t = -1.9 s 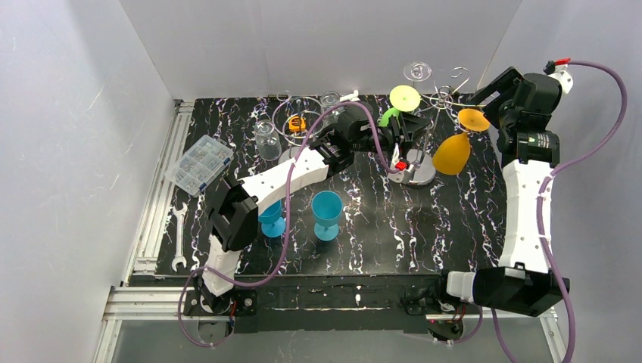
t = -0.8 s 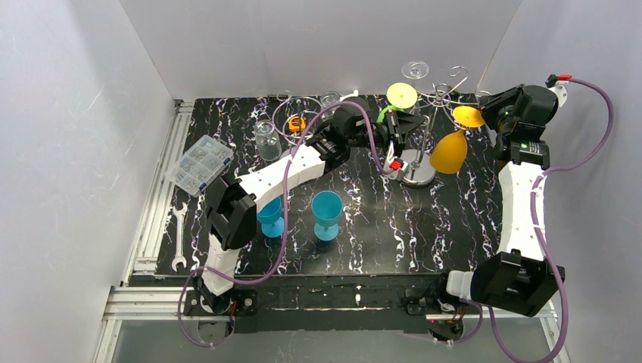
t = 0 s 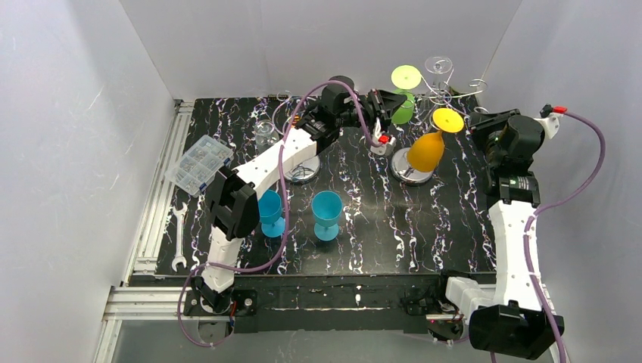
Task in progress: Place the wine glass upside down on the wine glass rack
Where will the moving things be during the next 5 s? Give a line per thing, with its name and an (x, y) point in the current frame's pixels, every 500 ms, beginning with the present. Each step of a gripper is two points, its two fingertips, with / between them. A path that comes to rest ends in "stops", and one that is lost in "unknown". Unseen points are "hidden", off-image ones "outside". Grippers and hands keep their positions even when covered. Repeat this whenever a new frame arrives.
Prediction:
orange wine glass: (431, 143) (432, 115) (429, 131) (427, 140) (426, 140) (424, 139) (423, 141) (422, 140) (419, 134) (401, 130) (394, 131)
green wine glass: (403, 96) (390, 85) (396, 91) (399, 95) (398, 94) (397, 94) (397, 95) (399, 94) (407, 88) (409, 81) (408, 82)
clear wine glass: (432, 89) (416, 80) (426, 85) (431, 88) (431, 88) (430, 88) (429, 89) (432, 89) (441, 91) stops
robot's left gripper: (404, 98)/(404, 99) (395, 82)/(395, 83) (397, 91)/(396, 92) (398, 95)/(397, 96) (397, 93)/(394, 102) (394, 101)/(390, 113) (397, 97)/(396, 101) (394, 105)/(391, 112) (400, 93)/(400, 94) (390, 88)/(389, 89) (392, 81)/(390, 84)
robot's right gripper: (473, 115)/(475, 120) (449, 137)/(449, 137) (463, 127)/(471, 137) (468, 113)/(478, 129) (473, 107)/(476, 114) (472, 108)/(473, 112) (472, 111)/(473, 115) (472, 111)/(473, 115) (470, 113)/(471, 117) (446, 121)/(447, 124) (433, 119)/(433, 122)

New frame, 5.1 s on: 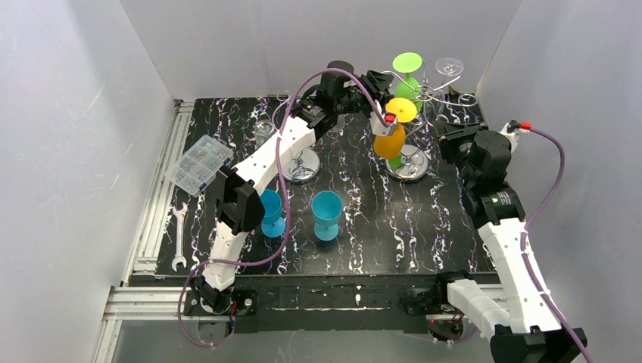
blue wine glass: (327, 214) (327, 214) (327, 214) (327, 214) (327, 214) (322, 218) (331, 179) (351, 126) (403, 78) (416, 59) (408, 72)
robot's left gripper: (393, 79)/(390, 87) (379, 72)/(371, 105) (323, 128)/(322, 171) (325, 198)/(321, 215) (338, 192)/(333, 207) (335, 198)/(329, 209) (345, 175)/(344, 177) (333, 110)/(333, 112) (393, 67)/(394, 68) (404, 58)/(404, 60) (400, 65)/(404, 90)
robot's right gripper: (436, 122)/(437, 125) (444, 125)/(447, 137) (457, 115)/(466, 137) (459, 142)/(476, 160) (446, 165)/(465, 178) (442, 169)/(462, 182) (421, 165)/(439, 181) (413, 106)/(416, 114) (411, 64)/(407, 72) (406, 64)/(398, 71) (397, 73)/(396, 80)

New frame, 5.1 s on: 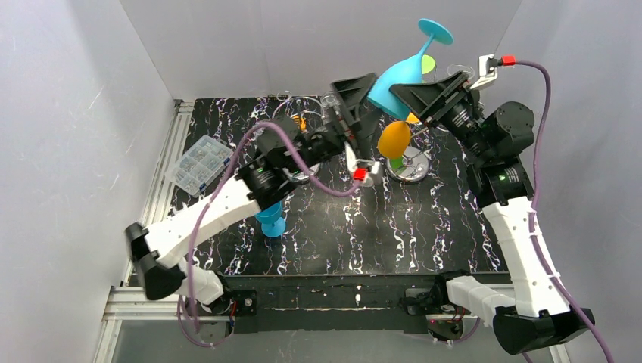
blue wine glass: (405, 75) (449, 107) (468, 147) (457, 142) (447, 139) (438, 138) (435, 141) (439, 145) stops
robot's left gripper: (377, 76)/(384, 109) (304, 103)/(324, 148) (311, 124)/(324, 168) (314, 130)/(325, 173) stops
robot's right gripper: (394, 85)/(399, 92) (429, 120)/(455, 124) (447, 162)/(476, 167) (437, 156)/(465, 159) (429, 153)/(456, 154) (422, 153)/(448, 152) (417, 155)/(443, 153) (422, 163)/(448, 163) (422, 164)/(447, 165) (422, 162)/(448, 161) (429, 159)/(456, 159)

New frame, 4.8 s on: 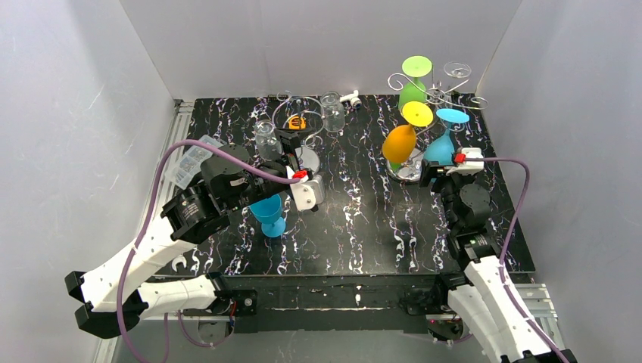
robot's left gripper: (316, 130)/(327, 172) (318, 131)/(328, 173) (320, 131)/(330, 172) (323, 131)/(332, 172) (325, 128)/(335, 169) (307, 112)/(323, 150) (335, 109)/(342, 142) (370, 98)/(373, 127) (379, 96)/(378, 110) (389, 88)/(388, 96) (391, 91)/(390, 96)
robot's right gripper: (426, 159)/(453, 159) (425, 158)/(453, 157) (432, 164)/(459, 164) (432, 164)/(459, 167) (433, 167)/(465, 171) (449, 153)/(483, 159) (453, 86)/(488, 98) (482, 88)/(509, 103) (486, 96)/(502, 110) (485, 97)/(494, 107) (481, 96)/(493, 111)

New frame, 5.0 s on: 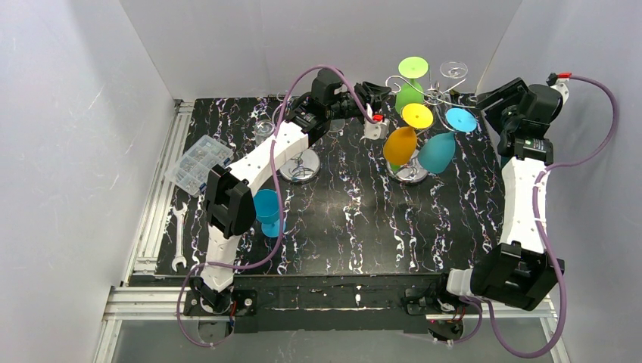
blue wine glass: (443, 144) (441, 145) (438, 147) (425, 142) (413, 149) (406, 153) (412, 154) (416, 148) stops
orange wine glass: (405, 137) (403, 135) (400, 132) (389, 126) (378, 135) (371, 134) (378, 133) (389, 124) (393, 118) stops
green wine glass: (410, 88) (413, 87) (418, 85) (415, 83) (403, 84) (403, 87) (416, 90) (437, 90) stops
clear wine glass: (446, 96) (449, 98) (452, 99) (448, 98) (437, 99) (434, 102) (449, 108) (462, 115) stops
chrome wine glass rack: (424, 125) (424, 125) (422, 123) (417, 122) (409, 124) (406, 126) (414, 126) (423, 126) stops
robot's left gripper: (391, 91)/(390, 96) (392, 89)/(391, 92) (392, 82)/(392, 84) (386, 77)/(386, 79) (383, 66)/(383, 67) (389, 53)/(389, 54) (374, 47)/(374, 72) (349, 27)/(356, 66) (292, 82)/(305, 123) (257, 171)/(264, 186) (246, 188)/(265, 202)
robot's right gripper: (481, 96)/(493, 111) (483, 99)/(485, 102) (481, 104)/(481, 106) (472, 102)/(472, 104) (459, 105)/(459, 107) (453, 110)/(453, 111) (463, 114)/(464, 116) (472, 121)/(474, 131) (474, 110)/(488, 139) (462, 131)/(483, 153) (439, 151)/(460, 166)

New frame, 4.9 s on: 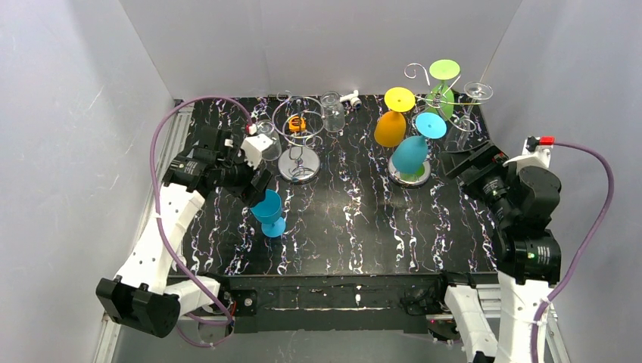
blue wine glass: (268, 212) (268, 212) (283, 190) (298, 129) (343, 48) (435, 39) (455, 57) (465, 92) (480, 137) (480, 154) (469, 152)
robot's left gripper: (245, 181)/(264, 198) (250, 205)/(262, 212) (269, 195)/(269, 195) (265, 109)/(266, 111) (309, 37)/(310, 38) (408, 32)/(409, 34) (440, 49)/(443, 62) (328, 50)/(350, 95) (283, 83)/(312, 126) (288, 92)/(315, 132) (288, 93)/(314, 133)
robot's right gripper: (442, 152)/(463, 168) (438, 146)/(459, 161) (445, 134)/(466, 148) (434, 107)/(444, 119) (453, 58)/(447, 68) (450, 45)/(442, 53) (445, 55)/(437, 58) (447, 95)/(469, 101) (467, 153)/(497, 164) (459, 159)/(489, 165) (445, 150)/(475, 152)

